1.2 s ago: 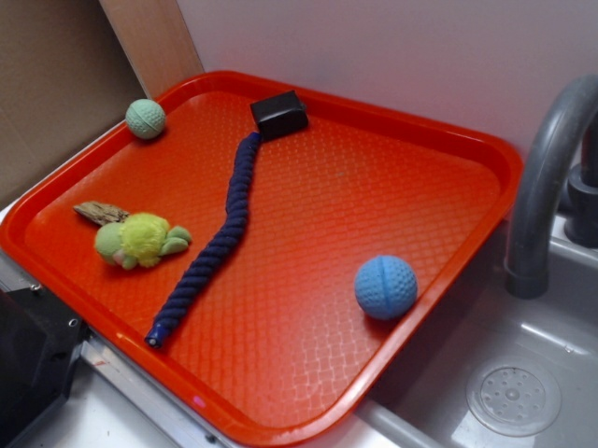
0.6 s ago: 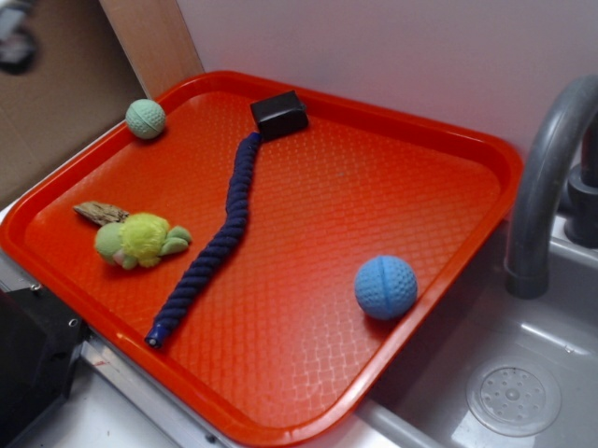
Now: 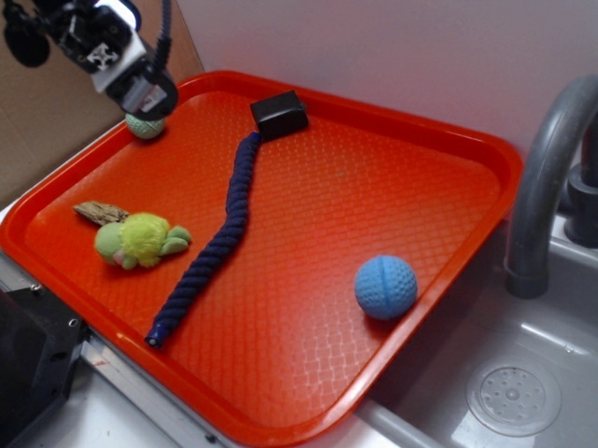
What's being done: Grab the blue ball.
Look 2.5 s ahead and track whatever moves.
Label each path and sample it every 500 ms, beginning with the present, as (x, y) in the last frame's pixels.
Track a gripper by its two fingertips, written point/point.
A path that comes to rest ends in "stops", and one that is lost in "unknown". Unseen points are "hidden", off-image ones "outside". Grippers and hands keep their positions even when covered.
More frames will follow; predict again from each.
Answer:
blue ball: (385, 287) (385, 287) (385, 287) (352, 253) (297, 196) (243, 138)
robot's right gripper: (149, 21)/(177, 77) (246, 115)/(264, 184) (341, 268)/(345, 351) (386, 276)/(393, 335) (389, 289)/(393, 321) (252, 163)/(259, 184)

